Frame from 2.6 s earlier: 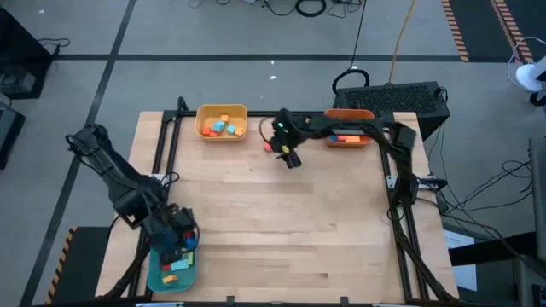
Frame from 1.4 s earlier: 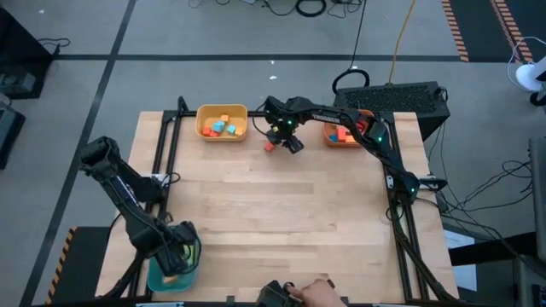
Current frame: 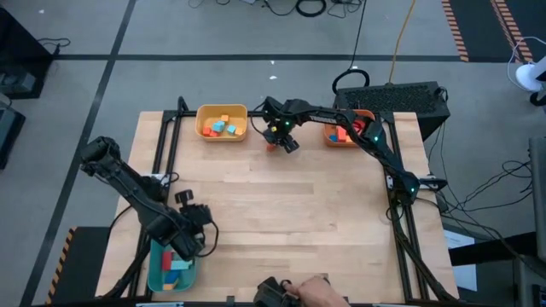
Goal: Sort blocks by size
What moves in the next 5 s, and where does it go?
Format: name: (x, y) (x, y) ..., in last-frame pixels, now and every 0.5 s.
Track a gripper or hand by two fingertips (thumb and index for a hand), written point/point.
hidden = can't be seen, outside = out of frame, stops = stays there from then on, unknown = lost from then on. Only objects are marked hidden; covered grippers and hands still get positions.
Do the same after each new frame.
coral red rectangular block: (271, 147) (272, 146) (272, 147) (272, 148) (272, 148) (279, 152) (284, 156) (282, 158) (281, 160) (276, 164) (270, 170)
human hand: (285, 287)/(322, 277) (289, 289)/(321, 285) (291, 294)/(321, 293) (293, 299)/(322, 300) (294, 302)/(324, 303) outside outside outside outside outside outside
robot's left gripper: (203, 213)/(204, 220) (204, 211)/(205, 217) (205, 207)/(207, 214) (207, 203)/(209, 210) (207, 203)/(209, 209) (208, 204)/(210, 210) (209, 204)/(211, 210) (211, 199)/(213, 206) (212, 198)/(214, 204) (225, 180)/(228, 187) (247, 174)/(255, 186)
robot's right gripper: (277, 143)/(273, 137) (277, 143)/(275, 137) (281, 147)/(279, 141) (276, 149)/(274, 143) (279, 150)/(278, 144) (279, 148)/(279, 147) (291, 158)/(291, 157) (291, 160)/(292, 152) (290, 159)/(291, 154) (286, 160)/(286, 158) (280, 168)/(280, 167)

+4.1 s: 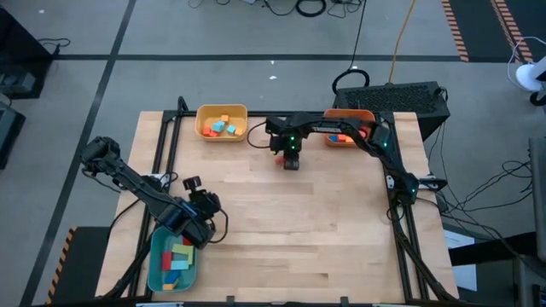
coral red rectangular block: (281, 160) (275, 166) (270, 171) (267, 177) (264, 183) (243, 199) (217, 217) (191, 235) (189, 242) (187, 250) (186, 254)
robot's left gripper: (213, 195)/(215, 202) (228, 176)/(233, 183) (251, 174)/(259, 188) (262, 181)/(266, 196) (264, 182)/(265, 186) (244, 186)/(245, 190) (208, 214)/(209, 218) (190, 234)/(191, 237) (183, 240)/(184, 243) (181, 245)/(182, 248) (185, 258)/(185, 261)
robot's right gripper: (290, 160)/(290, 156) (284, 159)/(284, 158) (279, 174)/(278, 172) (272, 182)/(272, 180) (272, 182)/(272, 180) (279, 186)/(280, 178) (274, 193)/(275, 185) (272, 194)/(273, 186) (273, 201)/(273, 192) (273, 207)/(273, 198) (273, 209)/(273, 201)

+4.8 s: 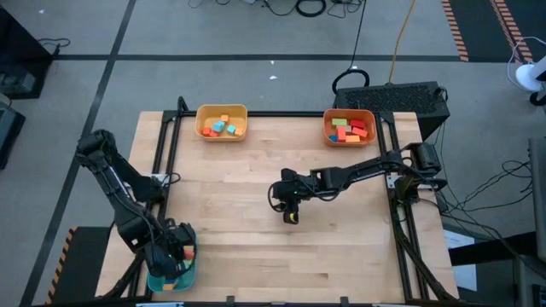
coral red rectangular block: (186, 254) hidden hidden hidden (171, 258) stops
robot's left gripper: (184, 254)/(184, 257) (182, 262)/(183, 265) (175, 246)/(178, 255) (202, 224)/(205, 234) (224, 187)/(226, 196) (240, 170)/(241, 181) (258, 176)/(258, 187) (248, 160)/(249, 164) (245, 152)/(245, 153) (235, 158)/(235, 158) (221, 165)/(221, 165)
robot's right gripper: (273, 207)/(273, 198) (272, 215)/(272, 206) (273, 220)/(273, 211) (281, 204)/(281, 195) (294, 183)/(294, 182) (314, 166)/(314, 166) (312, 171)/(312, 171) (327, 171)/(327, 171) (327, 167)/(327, 167) (324, 167)/(324, 167) (320, 175)/(320, 175)

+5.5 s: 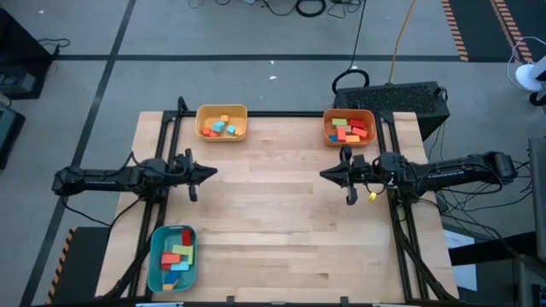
robot's left gripper: (218, 171)/(218, 171) (217, 174)/(217, 174) (216, 175)/(216, 176) (216, 176)/(216, 176) (213, 175)/(213, 175) (213, 174)/(213, 174) (214, 176)/(214, 177) (214, 183)/(214, 183) stops
robot's right gripper: (320, 174)/(320, 174) (329, 172)/(329, 172) (334, 171)/(334, 171) (338, 173)/(338, 173) (344, 174)/(344, 174) (344, 176)/(344, 176) stops

